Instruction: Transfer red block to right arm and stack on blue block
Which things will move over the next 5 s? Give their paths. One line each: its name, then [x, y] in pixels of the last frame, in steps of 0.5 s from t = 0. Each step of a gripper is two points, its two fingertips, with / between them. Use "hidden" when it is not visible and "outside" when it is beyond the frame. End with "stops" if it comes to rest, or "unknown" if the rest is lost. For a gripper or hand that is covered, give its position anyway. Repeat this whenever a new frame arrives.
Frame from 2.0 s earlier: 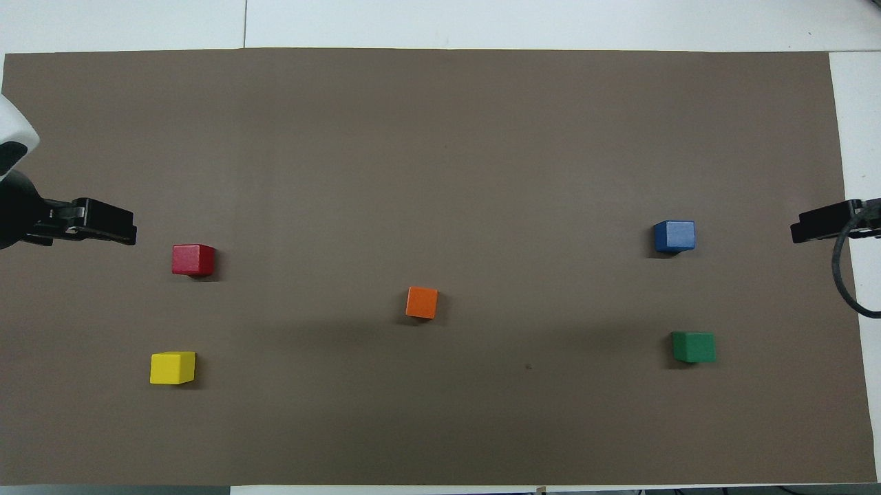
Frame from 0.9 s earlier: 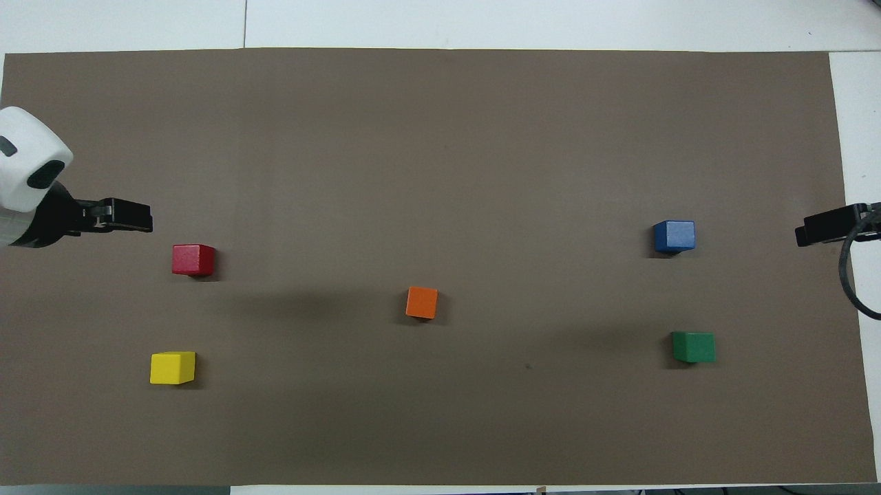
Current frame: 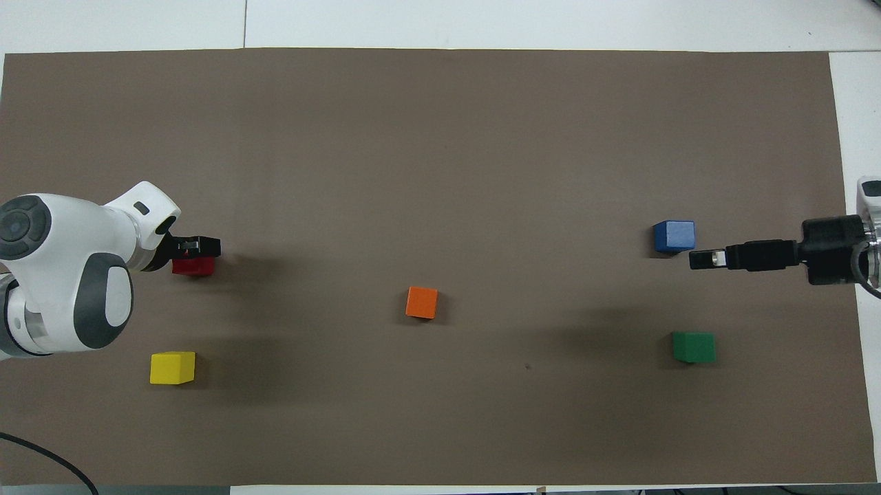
red block: [193, 260] [193, 259] [199, 251] [233, 260] [354, 274] [429, 304] [443, 311] [443, 300] [445, 306] stops
robot's left gripper: [211, 248]/[162, 252] [213, 254]/[170, 258] [213, 241]/[183, 250] [261, 242]/[232, 268] [399, 272]/[383, 316] [454, 277]/[452, 322] [449, 289]/[450, 334] [439, 276]/[451, 318] [445, 284]/[456, 326] [444, 284]/[455, 326] [389, 250]/[410, 326]
robot's right gripper: [693, 261]/[687, 260] [633, 261]/[661, 254] [583, 270]/[645, 259] [530, 280]/[598, 262] [511, 285]/[575, 255] [474, 297]/[533, 272] [447, 301]/[501, 285] [422, 299]/[478, 284] [417, 294]/[458, 285] [420, 293]/[453, 285] [418, 290]/[451, 282]

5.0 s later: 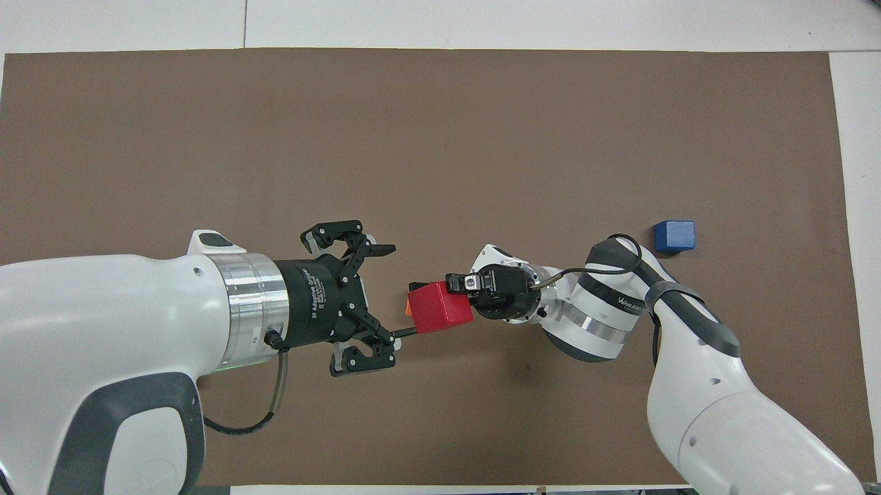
red block: [440, 307] [464, 291] [524, 278] [597, 283] [639, 288] [712, 267] [730, 256] [705, 244] [697, 236] [695, 232] [690, 231]
robot's left gripper: [389, 250]/[409, 326] [277, 227]/[276, 301] [179, 234]/[133, 285] [142, 256]/[72, 282] [105, 215]/[28, 230] [96, 212]/[18, 223] [112, 201]/[35, 210] [124, 202]/[47, 210] [139, 204]/[62, 209] stops
robot's right gripper: [418, 290]/[451, 282] [430, 275]/[461, 267] [490, 258]/[516, 243] [570, 273]/[582, 255] [645, 278]/[629, 272] [733, 249]/[699, 249] [740, 234]/[703, 236] [714, 226]/[681, 229] [710, 217]/[679, 220] [706, 213]/[676, 216] [702, 215]/[672, 218]

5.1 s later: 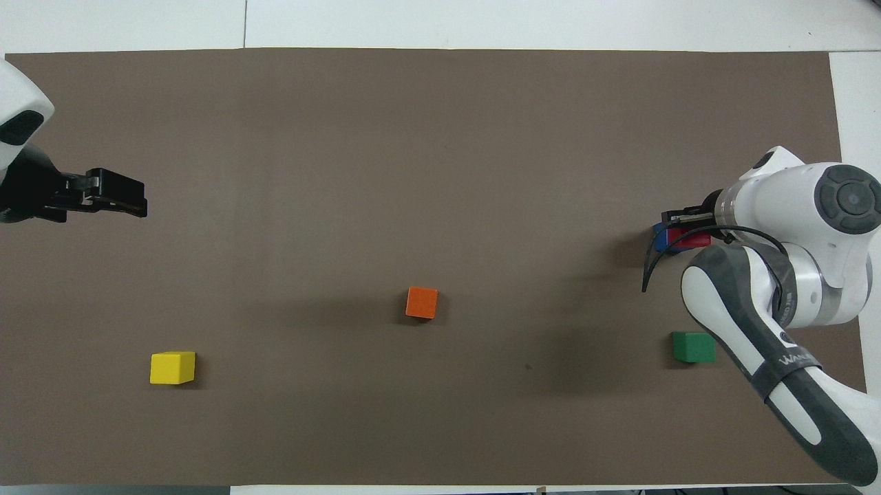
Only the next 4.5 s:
robot's right gripper: [701, 215]/[672, 218] [703, 217]/[673, 218] [713, 213]/[666, 214] [720, 208]/[669, 211] [792, 190]/[729, 197] [852, 223]/[778, 230] outside/[829, 246] outside/[830, 235] outside/[819, 234] outside/[823, 234]

